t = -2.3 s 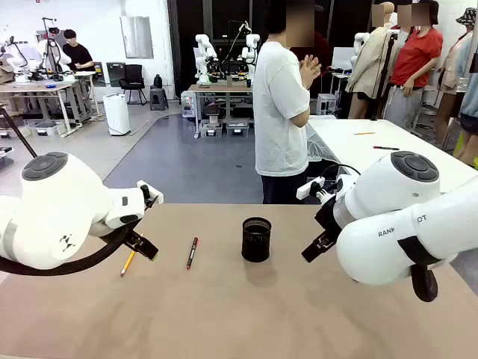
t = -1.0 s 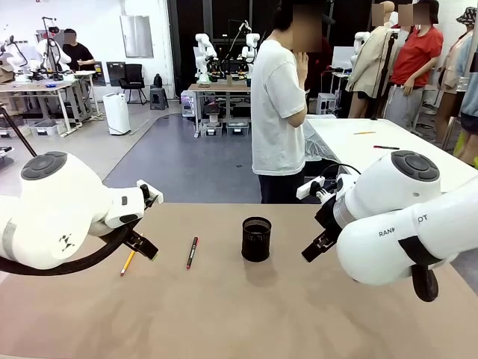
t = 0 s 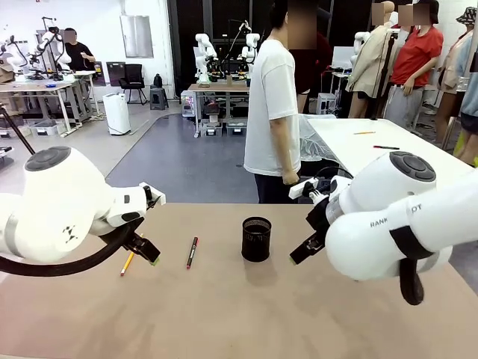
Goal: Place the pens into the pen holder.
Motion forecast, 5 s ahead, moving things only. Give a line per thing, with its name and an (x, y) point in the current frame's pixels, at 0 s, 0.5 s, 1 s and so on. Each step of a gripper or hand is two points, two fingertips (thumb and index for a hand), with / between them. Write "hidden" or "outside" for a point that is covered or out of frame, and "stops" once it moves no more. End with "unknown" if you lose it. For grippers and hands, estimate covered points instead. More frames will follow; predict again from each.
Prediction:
yellow pencil: (364, 133) (364, 133) hidden (364, 133) (364, 133) (364, 133) (364, 133) (364, 133) (361, 125) (344, 122) (337, 132)
hand on the left: (298, 181)/(294, 184) (299, 183)/(296, 186) (301, 185)/(298, 188) (304, 186)/(301, 189) (304, 186)/(301, 189) (303, 186)/(300, 189) (301, 185)/(298, 188) (288, 185)/(285, 189) (304, 165)/(304, 170) (329, 137)/(330, 142) (338, 132)/(339, 137)
hand on the right: outside outside outside outside outside outside (315, 135)/(320, 136) (342, 133)/(347, 134) (355, 125)/(361, 125) (339, 123)/(344, 124) (341, 131)/(347, 132)
robot's left gripper: (154, 262)/(130, 247) (165, 240)/(144, 229) (153, 198)/(138, 185) (141, 178)/(127, 166) (139, 171)/(123, 161) (140, 172)/(124, 162) (139, 172)/(124, 162) (139, 189)/(120, 180) (138, 224)/(112, 215) (139, 227)/(113, 217) (136, 236)/(110, 227)
robot's right gripper: (320, 244)/(296, 261) (309, 233)/(286, 247) (321, 193)/(302, 207) (350, 163)/(331, 176) (359, 149)/(341, 161) stops

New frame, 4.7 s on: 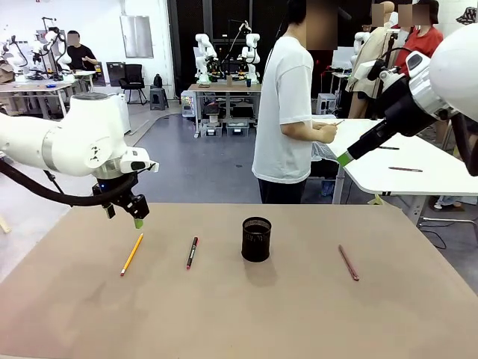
long yellow pencil: (131, 254) (131, 254) (131, 254) (131, 254) (131, 254) (131, 254) (135, 254) (156, 236) (186, 206) (200, 185) (211, 176)
yellow pencil: (335, 125) (339, 137) (336, 144) (337, 131) (337, 125) hidden hidden hidden (329, 116) (329, 117) (313, 128)
black marker with red ends: (386, 148) (386, 148) (386, 148) (353, 132) (335, 125) hidden hidden hidden (330, 116) (330, 117) (313, 128)
dark pink pen: (406, 169) (406, 169) (406, 169) (406, 169) (406, 169) (406, 169) (394, 158) (367, 140) (335, 122) (328, 119) (312, 129)
hand on the left: (335, 126)/(336, 132) (340, 136)/(341, 141) (338, 144)/(339, 149) (342, 129)/(345, 137) (342, 123)/(344, 131) (373, 147)/(379, 147) (388, 156)/(395, 153) (364, 143)/(368, 144) (330, 129)/(331, 134) (326, 124)/(327, 129) (317, 126)/(319, 132)
hand on the right: (331, 125)/(336, 127) (348, 135)/(354, 135) (376, 145)/(382, 144) (350, 130)/(355, 131) (333, 122)/(337, 125) (327, 125)/(331, 128) outside outside (329, 117)/(332, 121) (329, 117)/(332, 121) (314, 123)/(317, 130)
robot's left gripper: (138, 227)/(113, 217) (135, 245)/(110, 236) (144, 249)/(119, 242) (149, 246)/(122, 241) (148, 247)/(123, 244) (143, 245)/(131, 244) (137, 246)/(135, 246) (167, 233)/(166, 234) (193, 193)/(192, 193) (208, 163)/(206, 163) (215, 161)/(214, 161)

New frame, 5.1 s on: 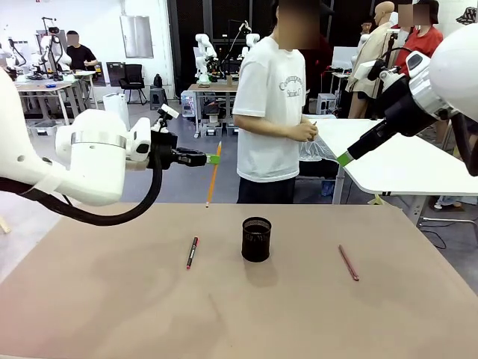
long yellow pencil: (214, 174) (217, 171) (205, 167) (189, 163) (173, 160) stops
yellow pencil: (309, 130) (283, 139) (285, 146) (294, 153) (304, 160) (283, 161) (255, 159) (247, 220) (250, 233) stops
black marker with red ends: (308, 131) (281, 140) (269, 166) (260, 196) (251, 227) (249, 233) stops
dark pink pen: (308, 132) (284, 140) (286, 147) (295, 154) (304, 161) (300, 166) (294, 171) (302, 166) (296, 171) (263, 168) (247, 187)
hand on the left: (314, 127)/(317, 133) (283, 137)/(284, 143) (265, 156)/(270, 160) (250, 178)/(260, 179) (235, 199)/(251, 197) (240, 182)/(251, 181) (249, 156)/(253, 156) (240, 210)/(246, 210) (241, 184)/(249, 177) (259, 163)/(261, 168) (236, 174)/(242, 175)
hand on the right: (311, 125)/(313, 132) (285, 137)/(284, 145) (287, 144)/(285, 152) (295, 150)/(292, 158) (303, 157)/(300, 164) (298, 162)/(295, 169) (290, 167)/(287, 174) (301, 159)/(298, 171) (292, 165)/(291, 173) (272, 167)/(269, 175) (287, 185)/(289, 195)
robot's left gripper: (218, 160)/(217, 160) (222, 157)/(221, 156) (199, 145)/(198, 144) (174, 142)/(173, 141) stops

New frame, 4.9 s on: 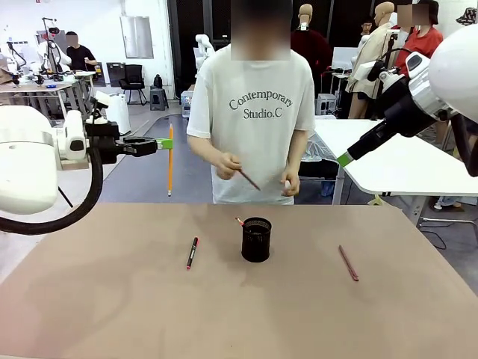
long yellow pencil: (170, 159) (170, 159) (170, 159) (183, 161) (204, 164) (226, 168) (249, 181) (255, 183) (258, 187) (258, 200) (256, 228)
dark pink pen: (246, 177) (251, 230) stops
hand on the left: (236, 166)/(240, 168) (235, 208)/(248, 204) (227, 202)/(228, 204) (220, 198)/(217, 203) (214, 197)/(211, 202) (208, 196)/(205, 200) outside outside outside outside outside
hand on the right: (283, 182)/(284, 193) (303, 200)/(308, 204) (310, 200)/(315, 204) (307, 200)/(311, 203) (297, 199)/(300, 203) (288, 199)/(290, 203) outside outside outside outside outside
robot's left gripper: (172, 144)/(171, 143) (172, 144)/(171, 143) (172, 144)/(171, 143) (172, 144)/(171, 143) (178, 147)/(178, 147) (226, 152)/(225, 151) (253, 170)/(253, 168) (256, 170)/(255, 169) (260, 175)/(260, 174) (259, 185)/(259, 184) (260, 193)/(258, 186)

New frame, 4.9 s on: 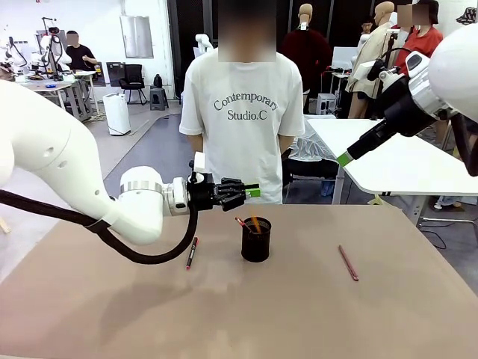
long yellow pencil: (258, 227) (248, 231) stops
robot's left gripper: (260, 192)/(259, 188) (260, 195)/(256, 182) (259, 197)/(255, 180) (258, 198)/(254, 181) (240, 189)/(238, 175) (217, 191)/(210, 178) (196, 220)/(191, 207) (190, 229)/(183, 217) (192, 230)/(185, 217) (193, 232)/(180, 218) (208, 233)/(187, 223)

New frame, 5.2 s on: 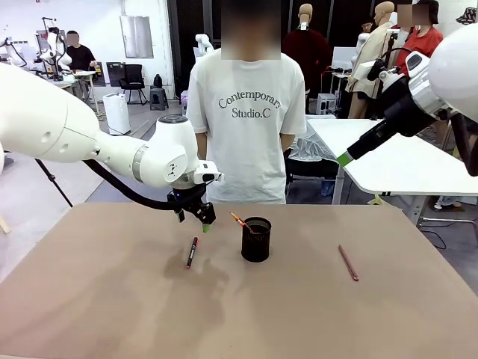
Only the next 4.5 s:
black marker with red ends: (192, 253) (192, 253) (192, 253) (192, 253) (191, 253) (191, 253) (192, 245) (202, 233) (217, 203) (236, 172)
robot's left gripper: (206, 231)/(184, 221) (207, 232)/(185, 222) (199, 241)/(175, 233) (199, 247)/(175, 240) (202, 248)/(179, 241) (198, 246)/(187, 243) (194, 245)/(191, 244) (211, 222)/(208, 222) (224, 192)/(222, 192) (242, 160)/(241, 159)

